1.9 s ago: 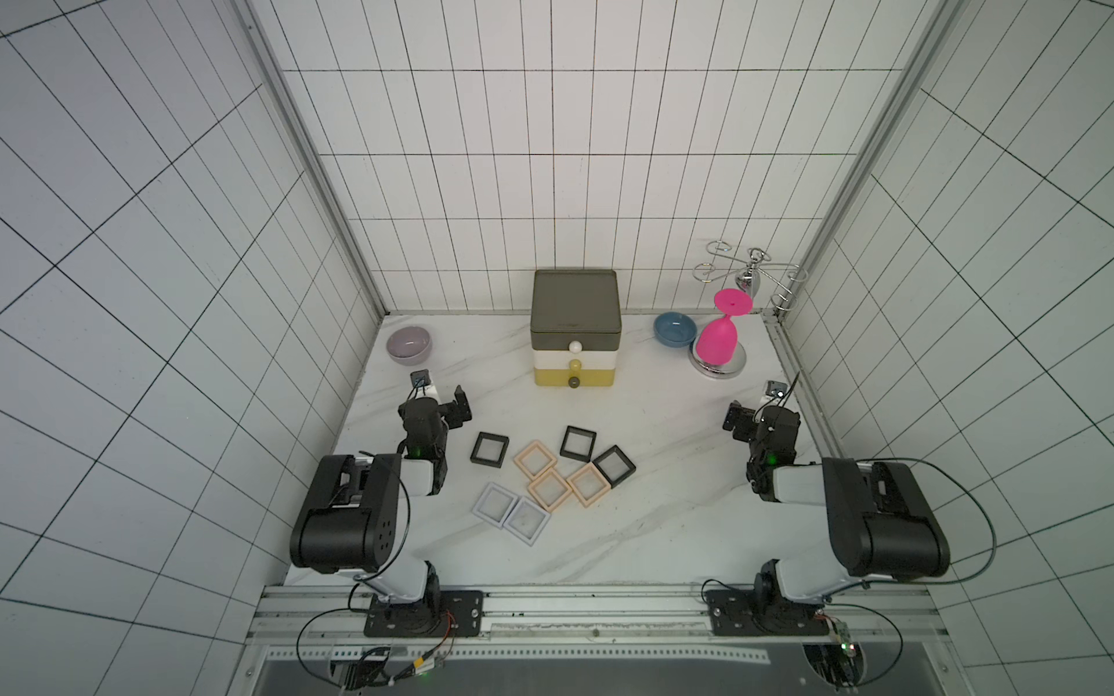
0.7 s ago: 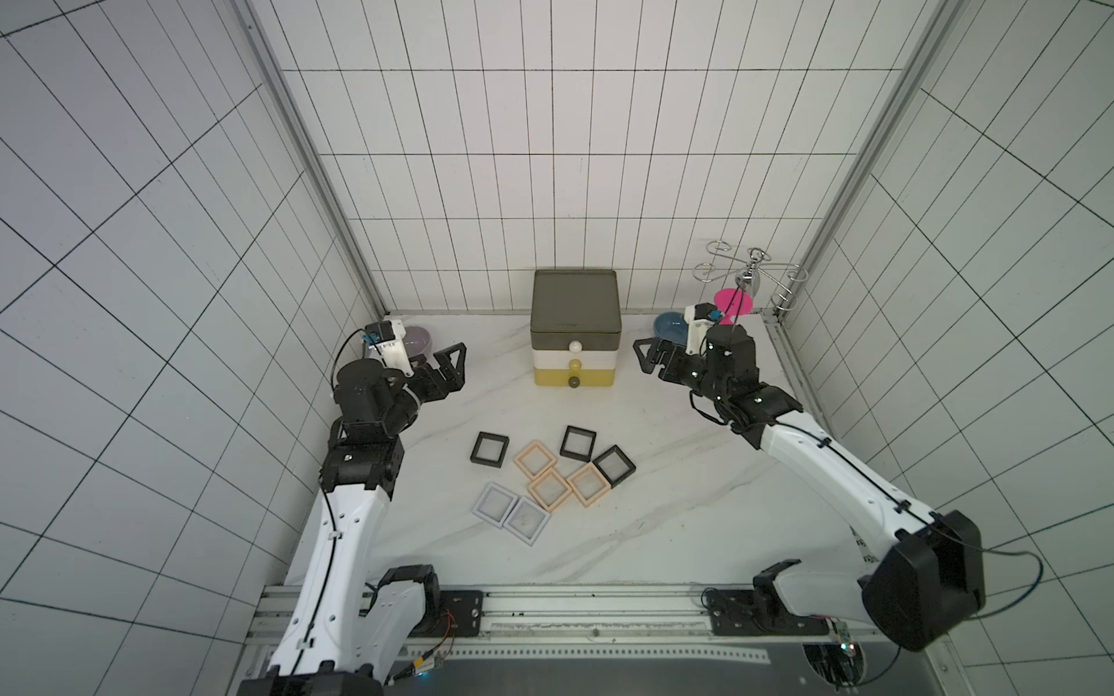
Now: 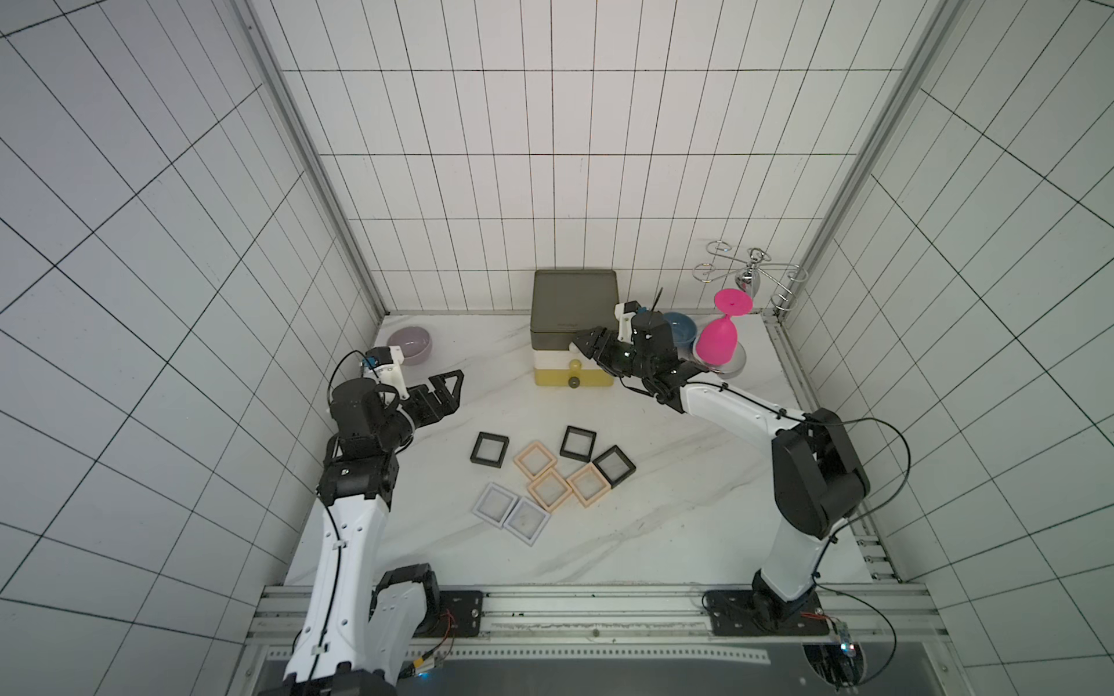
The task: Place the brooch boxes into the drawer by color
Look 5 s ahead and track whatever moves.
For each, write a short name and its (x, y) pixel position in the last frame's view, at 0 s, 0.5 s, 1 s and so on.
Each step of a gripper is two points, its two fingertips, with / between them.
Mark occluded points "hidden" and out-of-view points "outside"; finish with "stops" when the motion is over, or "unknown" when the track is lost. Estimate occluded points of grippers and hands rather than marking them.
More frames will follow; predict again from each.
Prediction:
olive drawer with white knob: (576, 331) (576, 331) (576, 331) (576, 335) (576, 342) (576, 349) (576, 357) stops
robot's right gripper: (571, 338)/(587, 350) (566, 341)/(581, 352) (567, 344)/(581, 354) (566, 342)/(577, 351) (567, 343)/(574, 349) (568, 364)/(575, 369) (567, 386)/(575, 391) (566, 393)/(582, 403) (595, 411)/(616, 418) (654, 456)/(674, 461) (639, 469)/(654, 469)

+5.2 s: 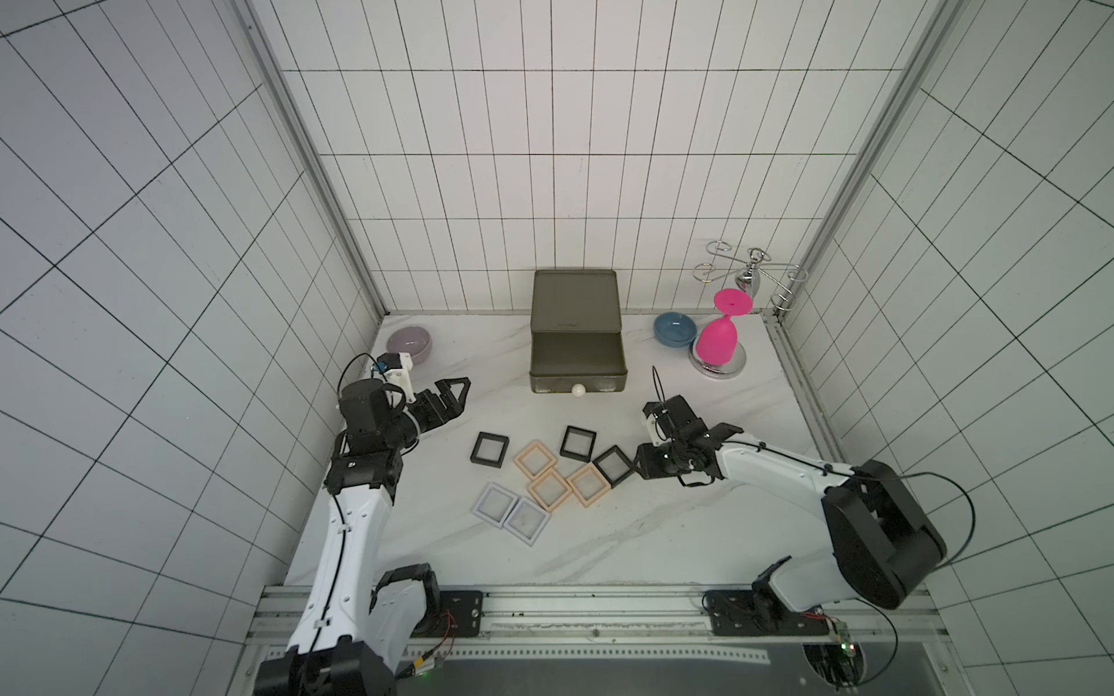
black brooch box: (614, 465) (613, 465) (612, 465) (611, 465) (612, 459) (619, 439) (631, 416) (595, 362) (573, 353) (563, 358) (559, 362)
robot's right gripper: (632, 467)/(647, 466) (626, 461)/(635, 460) (621, 463)/(630, 461) (619, 460)/(627, 458) (622, 460)/(629, 459) (630, 443)/(633, 442) (652, 422)/(655, 421) (608, 356)/(611, 355) (587, 357)/(590, 356) (577, 360)/(579, 359) (566, 356)/(582, 353)

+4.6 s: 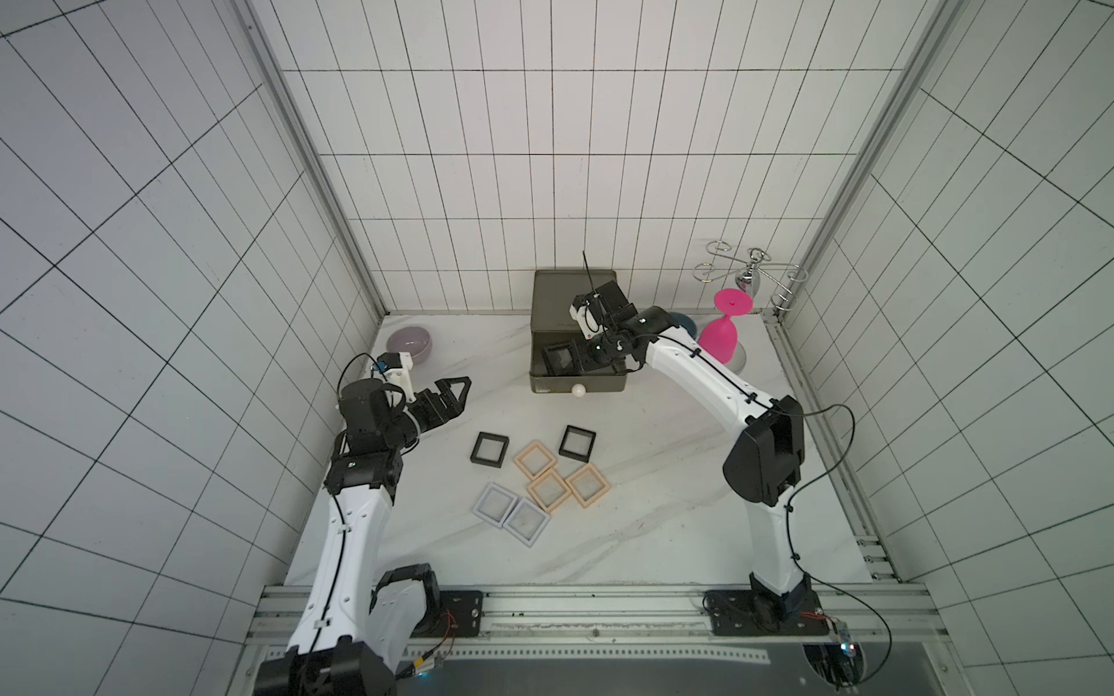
robot's left gripper: (437, 394)/(468, 380) (437, 394)/(468, 380) (437, 395)/(468, 380) (437, 394)/(468, 380) (437, 396)/(467, 381) (431, 411)/(461, 391) (430, 426)/(465, 406) (447, 448)/(471, 437) (459, 452)/(479, 446) (467, 456)/(479, 452) (468, 458)/(479, 455)
robot's right gripper: (575, 360)/(578, 360) (566, 355)/(584, 351) (583, 351)/(585, 350) (583, 359)/(586, 359) (578, 366)/(581, 365) (571, 367)/(574, 366) (573, 345)/(591, 341) (621, 376)/(641, 374) (629, 394)/(649, 393) stops

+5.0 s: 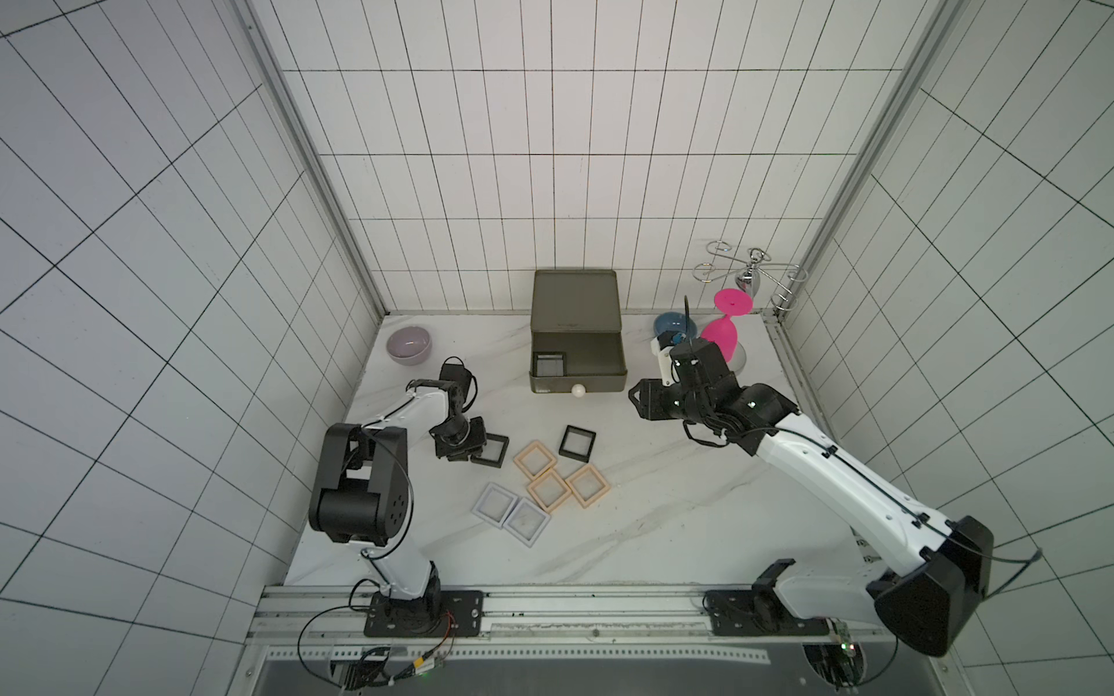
black brooch box: (489, 449) (486, 445) (488, 409) (499, 388) (506, 386) (506, 388) (505, 388) (535, 369) (565, 358) (586, 358) (592, 363)
robot's left gripper: (468, 458)/(480, 455) (471, 457)/(474, 457) (464, 428)/(467, 428) (489, 400)/(491, 400) (492, 398)/(494, 398) (491, 400)/(493, 400) (490, 401)/(493, 401) (472, 397)/(508, 399) (448, 395)/(485, 389) stops
robot's right gripper: (630, 394)/(650, 394) (631, 394)/(650, 394) (609, 400)/(628, 395) (560, 401)/(577, 393) (523, 386)/(542, 379) (513, 386)/(529, 382) (510, 385)/(521, 383) (523, 374)/(531, 373) (603, 336)/(610, 338) (597, 355)/(604, 356) (593, 353)/(608, 355)

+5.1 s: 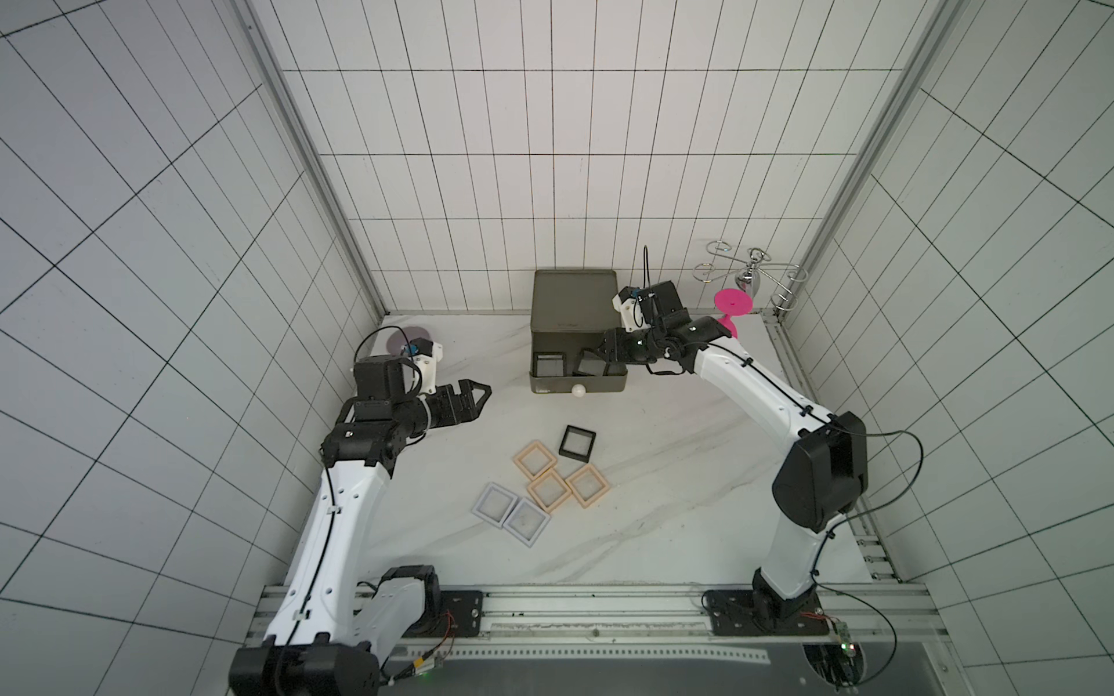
black brooch box: (578, 444) (578, 444) (578, 444) (578, 444) (577, 444) (576, 444) (577, 442) (580, 438) (578, 432) (561, 418) (557, 357)
robot's left gripper: (454, 397)/(489, 390) (476, 413)/(511, 409) (477, 416)/(512, 412) (466, 414)/(502, 408) stops
robot's right gripper: (595, 350)/(612, 351) (633, 355)/(653, 355) (632, 442)/(651, 449) (588, 441)/(605, 446) (586, 440)/(599, 445) (584, 443)/(593, 447) (586, 447)/(596, 451) (590, 445)/(594, 447) (589, 438)/(592, 440) (555, 432)/(559, 431) (575, 347)/(579, 347)

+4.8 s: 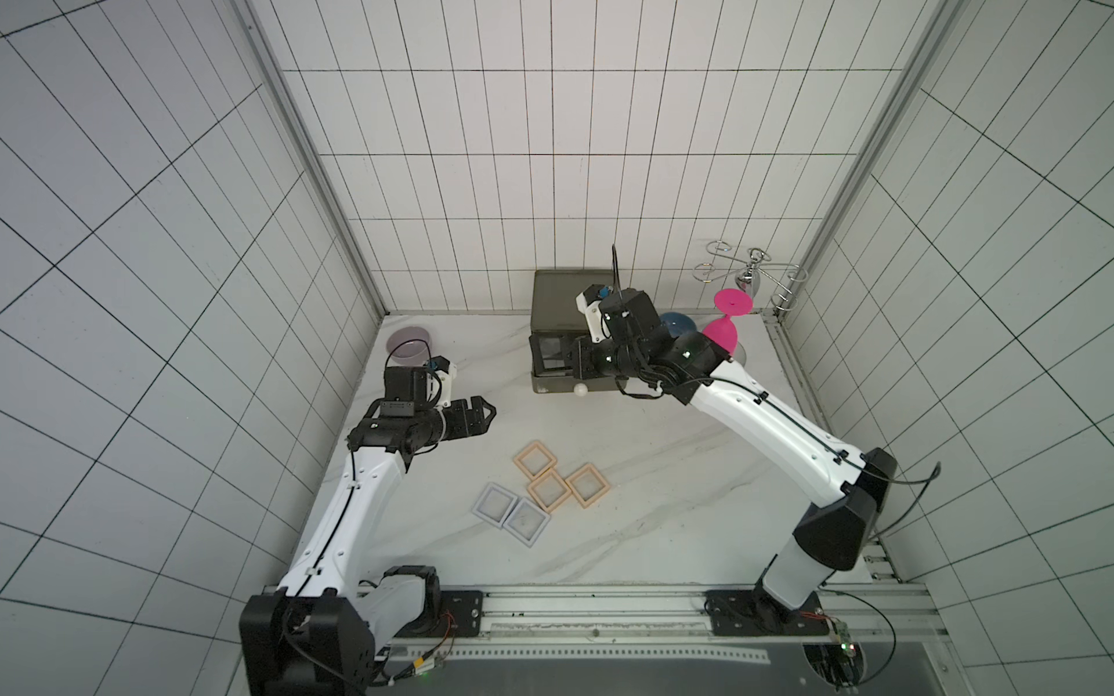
olive drawer with white knob: (580, 362) (580, 362) (580, 362) (580, 362) (580, 362) (580, 362) (580, 360) (575, 345) (576, 334) stops
robot's right gripper: (565, 356)/(569, 355) (579, 363)/(583, 362) (581, 354)/(585, 353) (574, 353)/(587, 351) (604, 345)/(612, 344) (619, 398)/(620, 398) (600, 388)/(601, 388) (583, 362)/(584, 362) (582, 350)/(583, 350) (583, 346)/(584, 346) (584, 343)/(597, 344)

